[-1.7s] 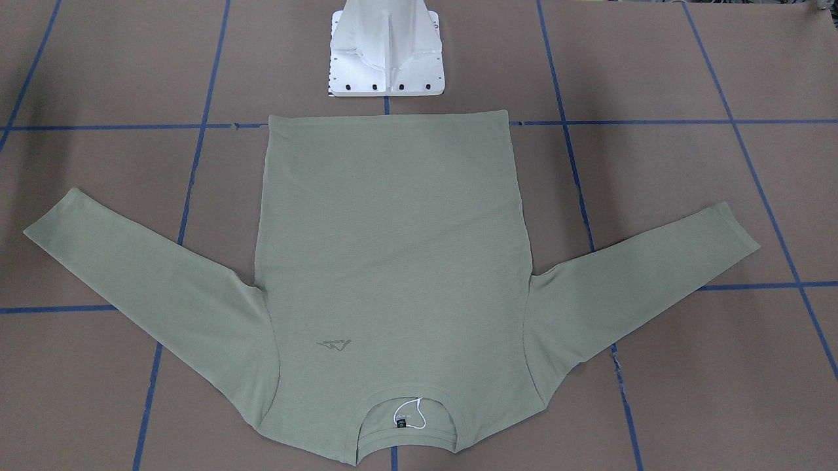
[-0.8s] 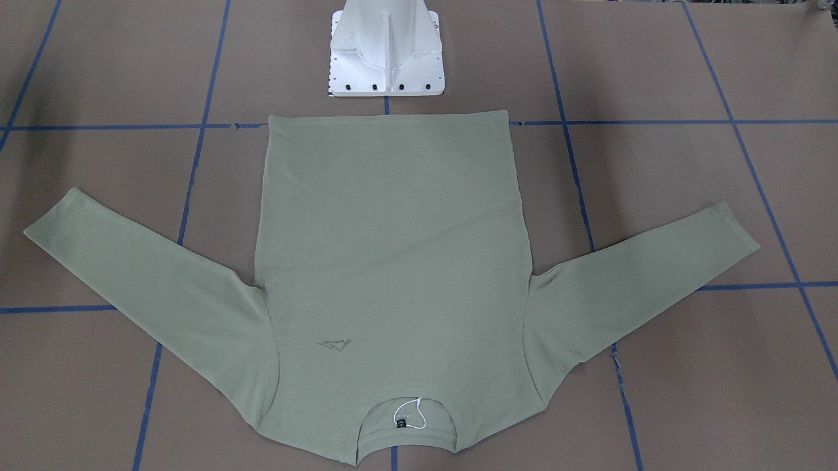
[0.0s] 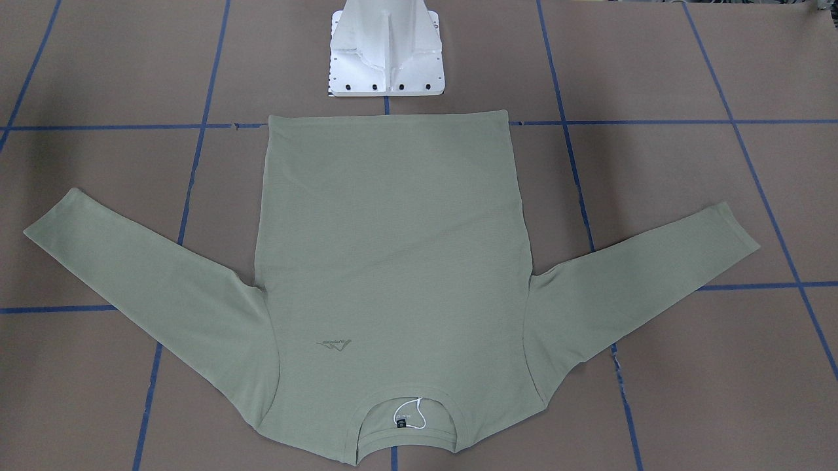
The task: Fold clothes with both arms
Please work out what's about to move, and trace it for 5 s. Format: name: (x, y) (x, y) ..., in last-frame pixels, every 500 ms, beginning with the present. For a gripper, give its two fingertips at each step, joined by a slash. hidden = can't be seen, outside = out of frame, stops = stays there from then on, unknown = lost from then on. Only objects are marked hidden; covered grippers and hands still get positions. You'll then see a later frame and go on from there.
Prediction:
robot's right gripper: outside outside (28, 232)/outside (46, 232)/(12, 235) (41, 235)/(11, 237) (44, 235)/(14, 238) (48, 234)/(20, 237) (45, 235)/(28, 237) (43, 234)/(42, 234) (64, 222)/(63, 222) (113, 239)/(112, 239)

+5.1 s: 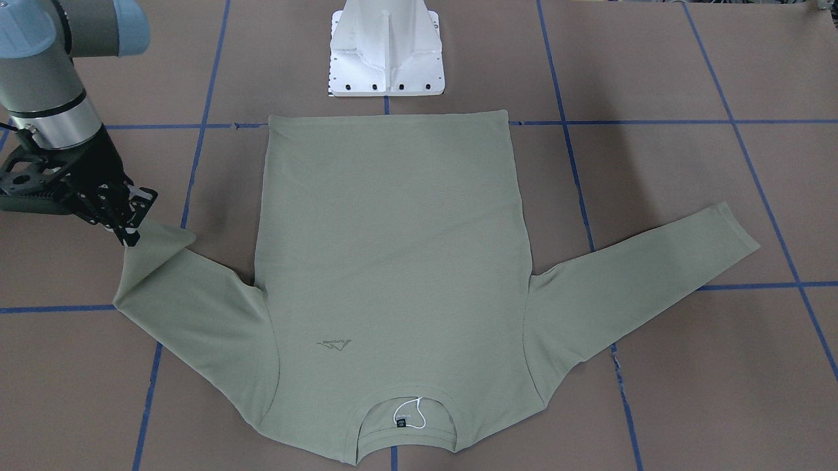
green long-sleeved shirt: (399, 289) (412, 290) (421, 290) stops
robot's left gripper: outside outside outside outside outside outside outside outside outside/(837, 172) (822, 198)/(770, 180) (763, 206)/(718, 187)
robot's right gripper: (132, 243)/(130, 243) (210, 252)/(208, 252) (344, 284)/(342, 283) (449, 281)/(447, 281) (496, 271)/(494, 271) (540, 280)/(514, 276) (546, 303)/(483, 290) (400, 334)/(330, 325) (181, 301)/(109, 311) (32, 261)/outside outside

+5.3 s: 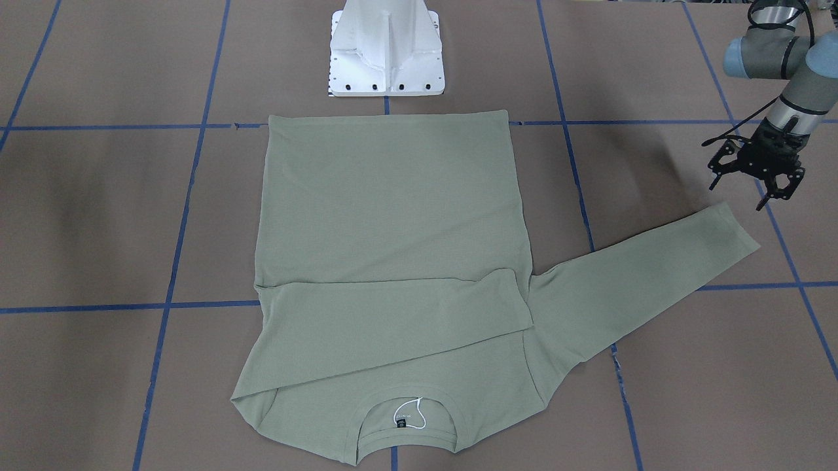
green long-sleeved shirt: (427, 288) (427, 288) (427, 288) (425, 288) (421, 289) (418, 290) (409, 290) (401, 289) stops
robot's left gripper: (755, 209)/(712, 190) (746, 212)/(708, 195) (738, 217)/(707, 202) (718, 212)/(717, 211) (712, 220)/(711, 219) (676, 277)/(675, 276) (569, 295)/(568, 294) (423, 303)/(421, 302) (343, 284)/(341, 283) (308, 266)/(307, 265) (293, 250)/(289, 248)

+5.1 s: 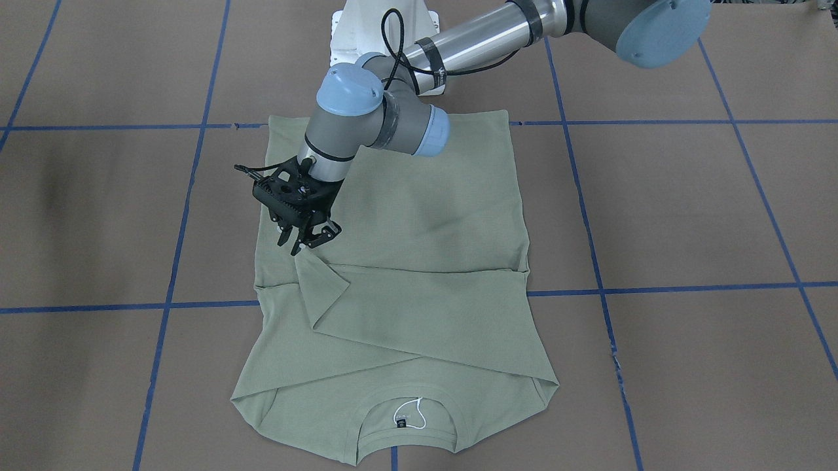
robot's left gripper: (294, 251)/(284, 244) (337, 275)/(295, 248) (434, 272)/(384, 245) (552, 247)/(502, 217) (606, 243)/(557, 211) (609, 242)/(561, 211) stops
robot's right gripper: outside outside (130, 273)/(63, 281) (275, 277)/(214, 280) (355, 283)/(307, 285) (361, 279)/(323, 279) (354, 282)/(325, 283) (352, 283)/(326, 284) (351, 283)/(327, 284) (353, 284)/(331, 285) (354, 287)/(335, 288)

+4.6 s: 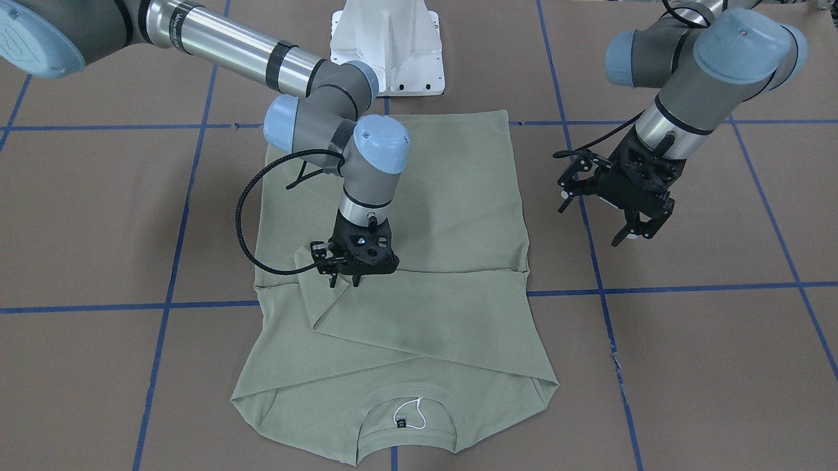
robot's left gripper: (612, 242)/(564, 211) (612, 243)/(564, 212) (611, 246)/(563, 215) (609, 246)/(562, 215) (607, 245)/(560, 214) (607, 245)/(559, 214) (606, 245)/(559, 214) (609, 229)/(560, 202) (580, 169)/(533, 149) (529, 133)/(490, 122) (507, 116)/(481, 113)
robot's right gripper: (354, 285)/(332, 285) (353, 287)/(335, 288) (344, 289)/(333, 290) (325, 291)/(324, 291) (289, 303)/(288, 303) (273, 308)/(272, 309) (281, 314)/(261, 317) (292, 281)/(239, 290) (259, 203)/(209, 206) (271, 145)/(230, 144) (264, 127)/(232, 126)

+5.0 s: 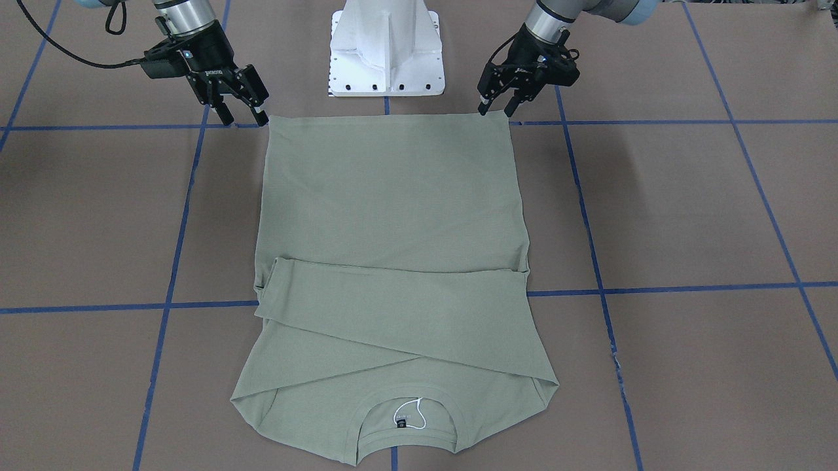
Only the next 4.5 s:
robot's left gripper: (507, 116)/(481, 113) (515, 121)/(495, 121) (513, 117)/(493, 116) (510, 115)/(490, 114) (511, 117)/(491, 116) (509, 117)/(492, 116) (506, 117)/(491, 116) (499, 117)/(490, 116) (493, 113)/(491, 113) (484, 101)/(482, 101)
robot's right gripper: (264, 127)/(232, 127) (264, 127)/(232, 126) (263, 127)/(231, 126) (264, 127)/(231, 127) (264, 127)/(232, 127) (264, 127)/(232, 127) (265, 127)/(233, 127) (265, 128)/(233, 128) (269, 129)/(238, 128) (279, 134)/(255, 127)

